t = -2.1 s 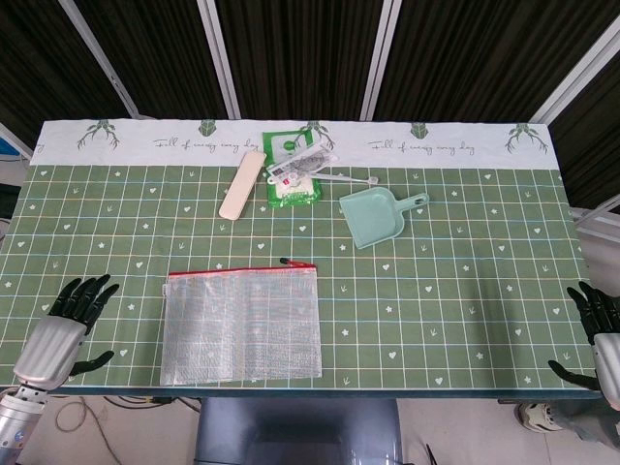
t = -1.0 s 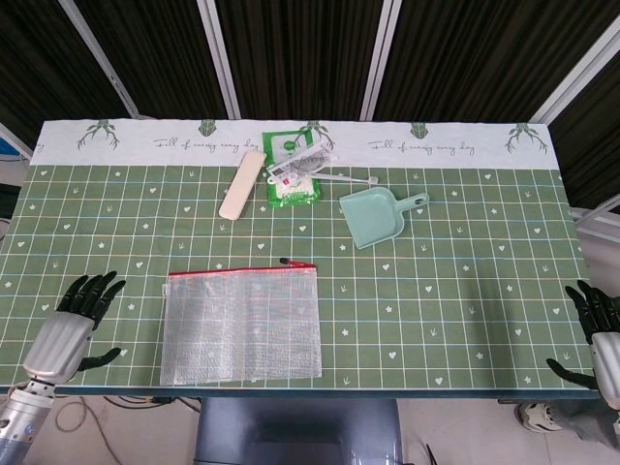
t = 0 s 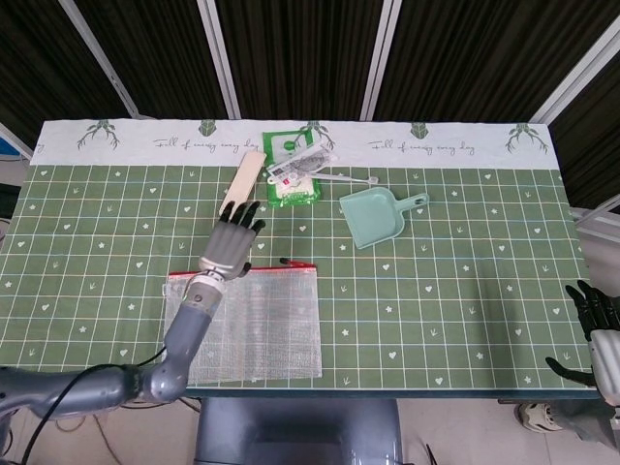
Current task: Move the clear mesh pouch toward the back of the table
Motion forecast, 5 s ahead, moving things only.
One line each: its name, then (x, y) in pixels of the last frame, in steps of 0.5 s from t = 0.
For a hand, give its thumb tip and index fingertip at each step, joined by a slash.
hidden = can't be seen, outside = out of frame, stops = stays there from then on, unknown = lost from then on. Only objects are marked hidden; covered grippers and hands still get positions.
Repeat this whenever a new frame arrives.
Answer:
clear mesh pouch with red zipper: (241, 325) (241, 325) (241, 325) (241, 325) (241, 325) (241, 325) (241, 325) (241, 325) (241, 325) (250, 317) (280, 298)
left robot hand: (249, 264)/(263, 223) (285, 258)/(299, 219) (289, 260)/(306, 227) (292, 261)/(309, 229) (300, 263)/(316, 234) (304, 264)/(318, 241) (301, 264)/(316, 243) (297, 263)/(309, 246) (300, 259)/(311, 243) (312, 246)/(323, 227) (338, 229)/(350, 206)
right robot hand: (545, 358)/(566, 286) (547, 357)/(569, 286) (547, 357)/(570, 286) (548, 357)/(572, 286) (548, 358)/(573, 286) (547, 358)/(572, 286) (546, 358)/(572, 287) (546, 358)/(572, 287) (546, 359)/(572, 287) (543, 357)/(569, 284) (515, 341)/(545, 269)

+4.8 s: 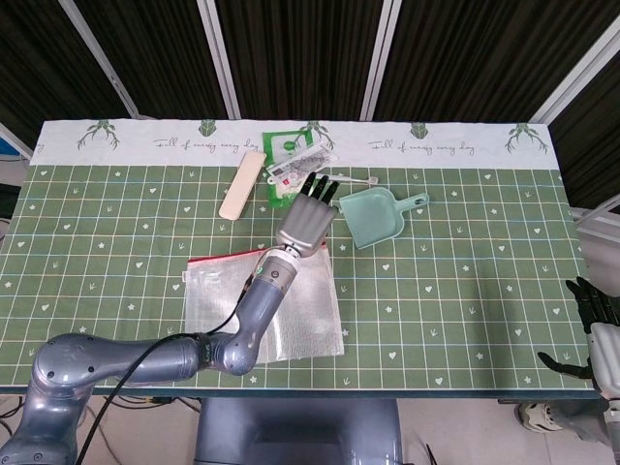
clear mesh pouch with red zipper: (263, 306) (299, 290) (309, 289) (313, 289) (313, 288) (313, 287) (314, 286) (319, 283) (330, 278) (341, 258) (343, 237)
left robot hand: (325, 232)/(336, 212) (353, 225)/(365, 201) (362, 227)/(375, 204) (366, 227)/(378, 203) (365, 226)/(377, 202) (363, 226)/(375, 202) (362, 225)/(374, 202) (346, 225)/(357, 203) (321, 222)/(330, 201) (292, 215)/(300, 195) (240, 208)/(246, 187)
right robot hand: (539, 354)/(567, 281) (474, 321)/(503, 254) (386, 283)/(400, 237) (354, 265)/(370, 235) (356, 252)/(366, 237) (363, 247)/(367, 238) (364, 244)/(368, 238) (367, 238)/(370, 231) (365, 229)/(367, 222) (391, 208)/(395, 201) (427, 198)/(432, 192)

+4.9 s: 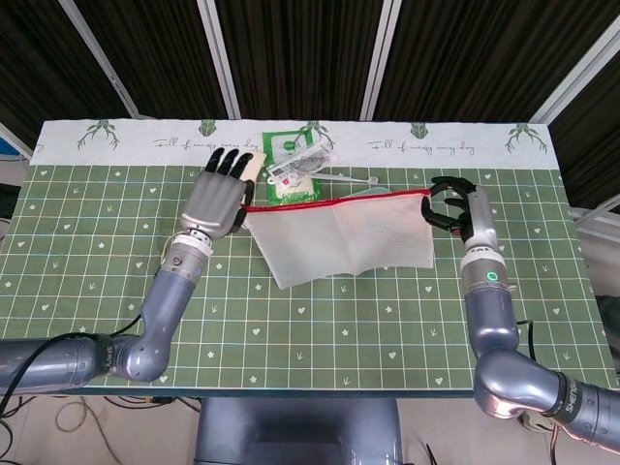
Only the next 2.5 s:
left robot hand: (244, 208)/(250, 187) (225, 208)/(230, 187) (215, 224)/(224, 174) (189, 261)/(201, 192) (128, 322)/(136, 255) (95, 349)/(93, 283)
right robot hand: (426, 198)/(431, 191) (430, 202)/(435, 194) (417, 225)/(443, 184) (435, 267)/(470, 200) (491, 322)/(511, 246) (549, 365)/(568, 292)

